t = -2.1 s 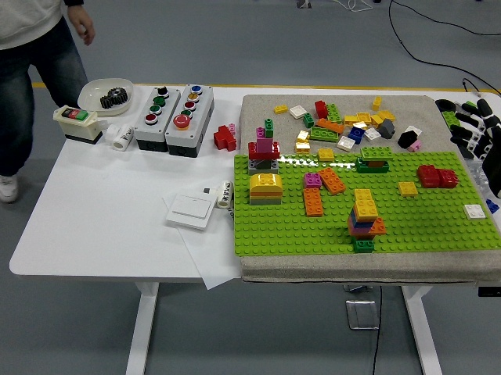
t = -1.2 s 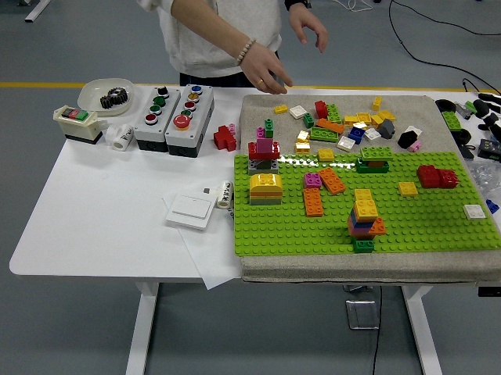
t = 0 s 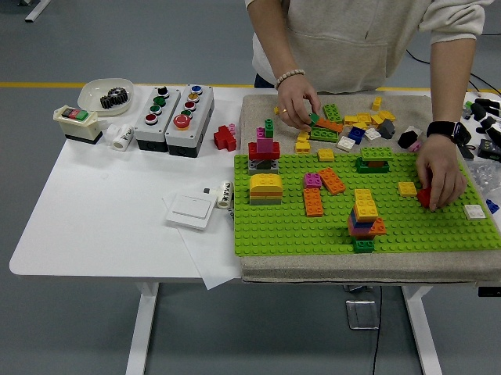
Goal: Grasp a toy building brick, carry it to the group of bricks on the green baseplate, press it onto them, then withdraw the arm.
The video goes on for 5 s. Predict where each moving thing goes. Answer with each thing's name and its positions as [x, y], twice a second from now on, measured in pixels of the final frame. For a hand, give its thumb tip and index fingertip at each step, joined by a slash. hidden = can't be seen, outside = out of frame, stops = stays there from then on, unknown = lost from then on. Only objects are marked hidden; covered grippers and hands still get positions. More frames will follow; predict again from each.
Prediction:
small dark green brick: [313, 120] hidden [397, 202] stops
long lime green brick: [376, 154] hidden hidden [376, 154] [376, 154] [376, 154] [376, 154] [377, 154] [377, 155] [377, 152] [352, 108]
brown square brick: [375, 162] hidden hidden [375, 162] [375, 162] [375, 162] [375, 162] hidden hidden hidden [361, 108]
long dark green brick: [373, 166] hidden [373, 166] [373, 166] [373, 166] [373, 166] [373, 166] [373, 166] [373, 166] [373, 166] [369, 109]
white five-fingered robot hand: [499, 155]/[478, 130] [499, 153]/[479, 133] [485, 137]/[474, 124] [465, 129]/[473, 123] [454, 152]/[466, 140] [447, 167]/[460, 151] [434, 192]/[449, 162] [432, 209]/[442, 170] [424, 210]/[434, 177] [423, 216]/[430, 184] [425, 216]/[430, 187]
human hand with bracelet on the left: [317, 112]/[310, 123] [394, 172]/[401, 184] [408, 191]/[413, 205] [435, 173]/[436, 184] [432, 173]/[434, 186] [433, 169]/[440, 183] [429, 175]/[427, 189] [371, 152]/[380, 165] [370, 154]/[377, 166] [369, 150]/[377, 163] [360, 97]/[348, 118]
human hand with watch on the right: [425, 187]/[433, 209] [425, 190]/[425, 208] [445, 175]/[465, 197] [441, 166]/[456, 185] [443, 170]/[465, 183] [444, 170]/[466, 179] [449, 172]/[468, 184] [407, 141]/[423, 155] [377, 148]/[389, 172] [379, 146]/[387, 173] [386, 116]/[391, 143]

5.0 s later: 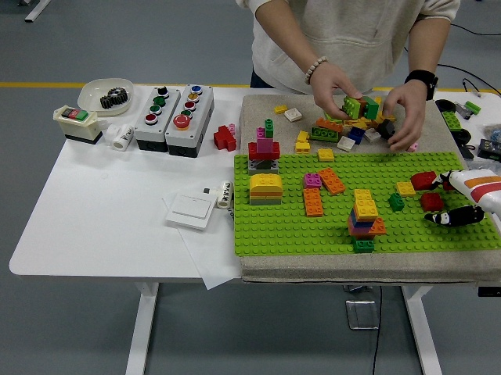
red square brick: [432, 202] [433, 204] [433, 205] [434, 206] [437, 205] [438, 195] [433, 173] [409, 175] [382, 191] [372, 202] [371, 205]
long lime green brick: [352, 108] [357, 88] [363, 153] [366, 174] stops
brown square brick: [361, 108] [368, 91] [386, 95] [390, 95] [382, 106] [384, 178] [383, 189] hidden hidden [384, 189] [384, 189]
long dark green brick: [369, 109] [378, 91] [391, 96] [397, 96] [405, 96] [428, 121] [411, 150] [407, 160] stops
flat orange brick: [330, 125] [330, 125] [330, 125] [330, 125] [330, 125] [330, 125] hidden hidden [316, 127] [275, 137] [275, 137]
white five-fingered robot hand: [425, 216]/[430, 187] [423, 217]/[429, 192] [423, 215]/[429, 193] [427, 216]/[433, 195] [430, 213]/[436, 195] [430, 203]/[438, 185] [426, 182]/[434, 162] [401, 184]/[408, 163] [374, 200]/[379, 178] [365, 213]/[368, 190] [363, 216]/[366, 193]
human hand with bracelet on the left: [360, 97]/[348, 118] [363, 80]/[355, 98] [363, 146]/[364, 159] [382, 108]/[377, 125] [384, 98]/[381, 116] [384, 168]/[387, 180] [362, 146]/[363, 156] [335, 121]/[334, 131] [315, 117]/[311, 128] [292, 123]/[280, 134] [302, 133]/[301, 145]
human hand with watch on the right: [386, 116]/[391, 143] [369, 80]/[373, 102] [390, 85]/[390, 108] [396, 85]/[396, 108] [402, 87]/[399, 107] [426, 112]/[433, 131] [408, 140]/[432, 147] [379, 127]/[400, 131] [343, 104]/[354, 114] [324, 112]/[333, 127] [325, 147]/[327, 163]

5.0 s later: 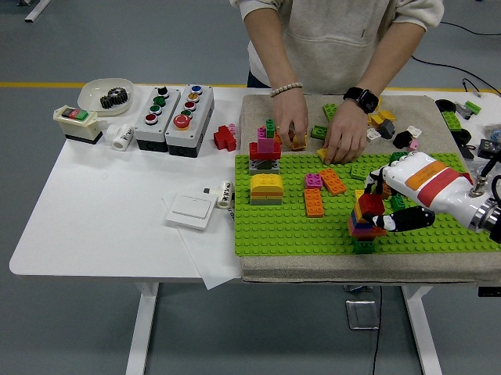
yellow square brick: [326, 155] [377, 155] [382, 160] [377, 162] [378, 162] [378, 161] [378, 161] [378, 161] hidden [378, 161] [378, 161]
yellow stepped brick: [299, 141] [300, 138] [299, 136] [317, 141] [333, 153] [338, 165] stops
white five-fingered robot hand: [363, 216]/[366, 193] [363, 215]/[366, 193] [363, 214]/[366, 193] [364, 217]/[366, 193] [364, 217]/[366, 192] [362, 218]/[364, 192] [359, 220]/[357, 188] [355, 222]/[348, 180] [354, 213]/[345, 160] [354, 209]/[352, 168] [355, 229]/[356, 192]
human hand with bracelet on the left: [302, 133]/[301, 145] [305, 129]/[298, 143] [307, 129]/[299, 141] [326, 132]/[320, 143] [339, 140]/[335, 154] [328, 130]/[325, 141] [279, 106]/[270, 114] [210, 85]/[191, 88] [180, 85]/[150, 82] [168, 88]/[135, 86] [168, 89]/[135, 87]
human hand with watch on the right: [325, 147]/[327, 163] [372, 147]/[384, 162] [375, 153]/[392, 162] [375, 142]/[391, 153] [367, 143]/[378, 158] [373, 121]/[384, 131] [377, 94]/[389, 99] [367, 81]/[379, 85] [351, 77]/[361, 81] [335, 89]/[351, 92] [324, 92]/[352, 95]

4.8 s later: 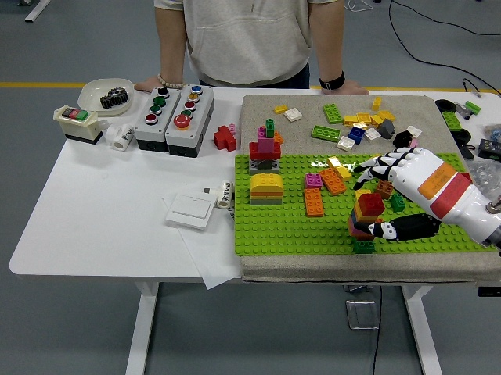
white five-fingered robot hand: [354, 225]/[355, 188] [357, 235]/[359, 198] [359, 236]/[361, 200] [361, 234]/[365, 201] [363, 236]/[367, 205] [361, 237]/[366, 206] [358, 238]/[364, 208] [356, 239]/[362, 209] [356, 237]/[360, 207] [357, 238]/[360, 207] [356, 242]/[359, 212]
human hand with watch on the right: [324, 92]/[352, 95] [323, 93]/[352, 95] [323, 93]/[352, 95] [323, 93]/[352, 95] [323, 93]/[352, 95] [323, 93]/[352, 95] [323, 93]/[352, 95] [352, 103]/[363, 124] [342, 155]/[359, 176] [330, 191]/[355, 209] [333, 192]/[355, 209]

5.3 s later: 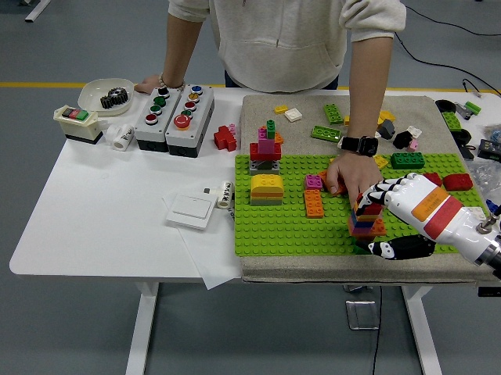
white five-fingered robot hand: [356, 243]/[358, 213] [359, 235]/[361, 205] [359, 238]/[365, 209] [357, 239]/[363, 209] [372, 216]/[379, 188] [404, 171]/[411, 146] [435, 138]/[437, 104] outside outside outside outside
human hand with bracelet on the left: [168, 90]/[135, 87] [168, 90]/[135, 87] [168, 90]/[135, 87] [168, 90]/[135, 87] [168, 90]/[135, 87] [168, 90]/[135, 87] [168, 90]/[135, 87] [168, 89]/[135, 87] [176, 71]/[153, 74] [194, 41]/[188, 50] [191, 38]/[188, 45]
human hand with watch on the right: [333, 192]/[355, 209] [333, 192]/[355, 209] [331, 177]/[350, 201] [313, 168]/[336, 193] [320, 181]/[348, 207] [320, 161]/[346, 187] [311, 76]/[323, 91] [310, 52]/[308, 59] [334, 63]/[337, 71] [338, 84]/[354, 96] [285, 65]/[301, 72]

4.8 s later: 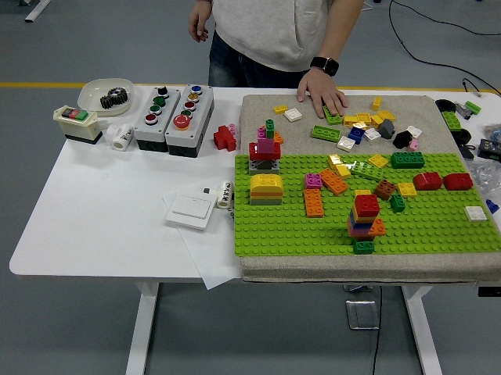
yellow square brick: [406, 190] [406, 190] [406, 190] [406, 190] [417, 194] [413, 189] [406, 184] stops
human hand with bracelet on the left: [200, 34]/[197, 41] [177, 43]/[175, 51] [162, 64]/[160, 71] [207, 64]/[203, 70] [230, 62]/[225, 67] [232, 62]/[227, 68] outside outside outside outside outside
human hand with watch on the right: [301, 100]/[322, 117] [261, 12]/[270, 3] [286, 37]/[288, 25] [373, 136]/[383, 147] [417, 183]/[430, 201] [410, 170]/[427, 186] [284, 76]/[289, 83] [120, 22]/[117, 30] [27, 33]/[26, 46] outside outside

